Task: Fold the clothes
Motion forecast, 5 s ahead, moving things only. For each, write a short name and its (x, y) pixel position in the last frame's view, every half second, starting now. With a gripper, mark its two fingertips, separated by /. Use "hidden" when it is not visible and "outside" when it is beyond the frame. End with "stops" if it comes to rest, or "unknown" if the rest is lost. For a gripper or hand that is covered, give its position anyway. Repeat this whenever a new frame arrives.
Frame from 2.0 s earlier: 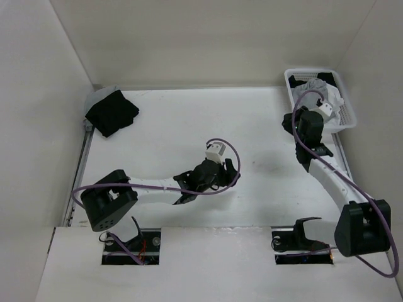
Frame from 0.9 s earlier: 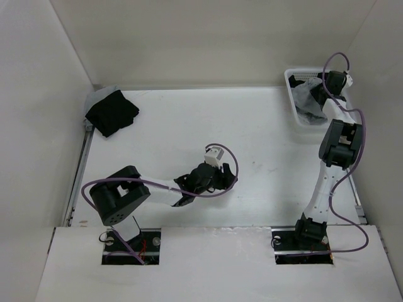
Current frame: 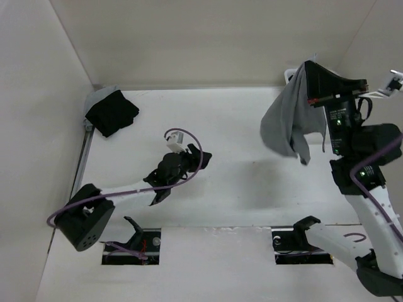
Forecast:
grey tank top: (292, 118) (217, 194) (212, 182) (209, 168) (205, 155) stops
robot's left gripper: (202, 155)/(211, 154) (171, 151)/(179, 147) (163, 153)/(171, 148) (154, 158)/(161, 152) (157, 174)/(164, 169) (164, 168)/(174, 163) (169, 160)/(174, 157) (172, 160)/(174, 158) (174, 156)/(176, 155) (174, 150)/(175, 149) (171, 150)/(173, 149)
robot's right gripper: (310, 58)/(310, 58) (241, 60)/(241, 60) (223, 50)/(223, 50) (184, 188)/(186, 187) (207, 154)/(207, 154) (208, 152)/(213, 152) (209, 149)/(214, 149) (212, 148)/(213, 148) (218, 148)/(218, 148) (215, 154)/(218, 153) (211, 141)/(215, 140)

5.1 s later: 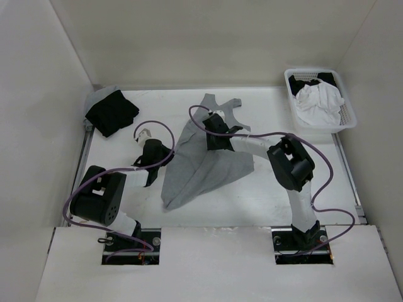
grey tank top: (205, 153) (205, 153) (207, 156) (207, 156) (207, 156) (208, 155) (213, 161) (211, 168) (210, 168) (213, 163) (213, 160)
robot's left gripper: (172, 152)/(173, 150) (173, 151)/(174, 149) (173, 151)/(174, 150) (173, 151)/(174, 150) (173, 151)/(174, 150) (173, 151)/(174, 150) (172, 150)/(173, 149) (166, 142)/(167, 141) (172, 136)/(173, 135) (196, 136)/(198, 135) (195, 122)/(197, 121)
robot's right gripper: (211, 146)/(214, 145) (213, 147)/(213, 147) (217, 150)/(217, 150) (214, 153)/(219, 153) (218, 152)/(218, 152) (223, 157)/(223, 157) (239, 212)/(239, 212) (242, 203)/(249, 204) (242, 154)/(242, 154) (239, 134)/(239, 134) (242, 127)/(243, 128)

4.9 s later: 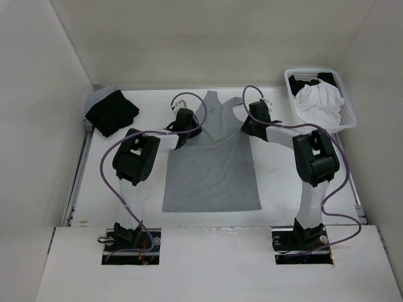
robot's left gripper: (199, 129)/(201, 128) (184, 125)/(188, 123) (164, 180)/(167, 178) (160, 207)/(165, 203) (160, 215)/(165, 211) (160, 214)/(165, 209) (161, 212)/(165, 208) (162, 210)/(164, 208) (166, 192)/(168, 191) (173, 187)/(174, 186) (176, 186)/(178, 185)
robot's right gripper: (243, 129)/(243, 129) (237, 124)/(239, 126) (228, 167)/(229, 167) (233, 170)/(234, 170) (234, 171)/(236, 171) (237, 170)/(240, 171) (237, 170)/(240, 171) (241, 167)/(244, 168) (249, 182)/(254, 183) (260, 201)/(265, 202) (260, 203)/(263, 204)

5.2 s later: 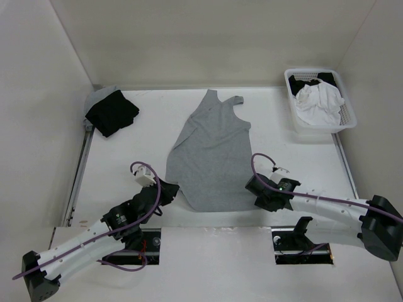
grey tank top: (215, 157) (215, 157) (215, 152) (212, 143) (204, 137) (194, 145) (205, 80) (192, 76) (195, 143) (194, 159) (195, 147)
robot's left gripper: (176, 186)/(178, 185) (175, 183)/(177, 182) (173, 180)/(175, 179) (149, 145)/(150, 144) (76, 78)/(77, 77) (148, 76)/(149, 75) (130, 19)/(131, 18) (140, 86)/(142, 84) (135, 158)/(137, 157) (139, 162)/(140, 161) (147, 103)/(148, 101)
robot's right gripper: (259, 203)/(262, 205) (259, 205)/(261, 206) (259, 205)/(259, 205) (260, 152)/(260, 152) (315, 75)/(315, 75) (249, 62)/(249, 62) (266, 14)/(266, 14) (259, 91)/(259, 91) (251, 189)/(251, 189) (247, 177)/(247, 177) (240, 103)/(240, 103)

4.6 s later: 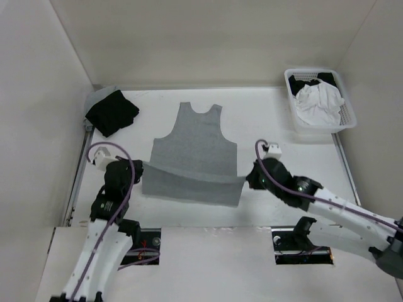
grey tank top: (194, 160) (195, 144) (196, 134) (196, 134) (196, 134) (196, 134) (196, 136) (196, 161) (199, 186) (199, 160) (198, 159)
robot's left gripper: (139, 162)/(140, 160) (147, 103)/(148, 101) (151, 142)/(155, 138) (147, 163)/(151, 156) (151, 160)/(152, 158) (151, 160)/(152, 158) (149, 153)/(150, 152) (120, 135)/(121, 134) (143, 147)/(144, 145) (154, 123)/(155, 122) (148, 137)/(149, 136)
robot's right gripper: (247, 177)/(247, 177) (240, 103)/(240, 103) (243, 132)/(243, 132) (239, 160)/(243, 162) (236, 160)/(240, 162) (236, 162)/(238, 163) (236, 161)/(236, 161) (262, 153)/(262, 153) (256, 146)/(256, 146) (242, 123)/(242, 123) (248, 141)/(248, 141)

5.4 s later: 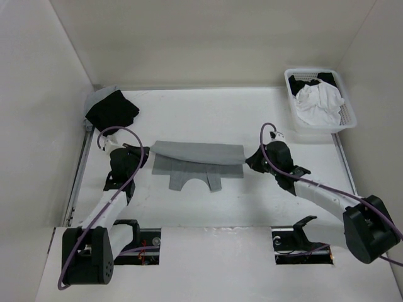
grey tank top: (198, 163) (199, 165) (199, 165) (209, 166) (223, 165) (211, 167) (210, 166) stops
robot's left gripper: (147, 148)/(147, 147) (145, 168)/(147, 165) (149, 165)/(151, 162) (161, 162)/(163, 159) (175, 161)/(178, 159) (166, 158)/(168, 156) (174, 166)/(176, 163) (184, 171)/(187, 169) (183, 169)/(186, 167) (181, 168)/(185, 166) (174, 168)/(178, 165)
robot's right gripper: (246, 160)/(246, 160) (245, 178)/(247, 179) (244, 172)/(248, 174) (251, 163)/(251, 163) (239, 147)/(239, 147) (191, 157)/(194, 156) (208, 168)/(208, 168) (214, 193)/(223, 191) (215, 184)/(216, 184) (208, 186)/(212, 186) (219, 182)/(220, 182)

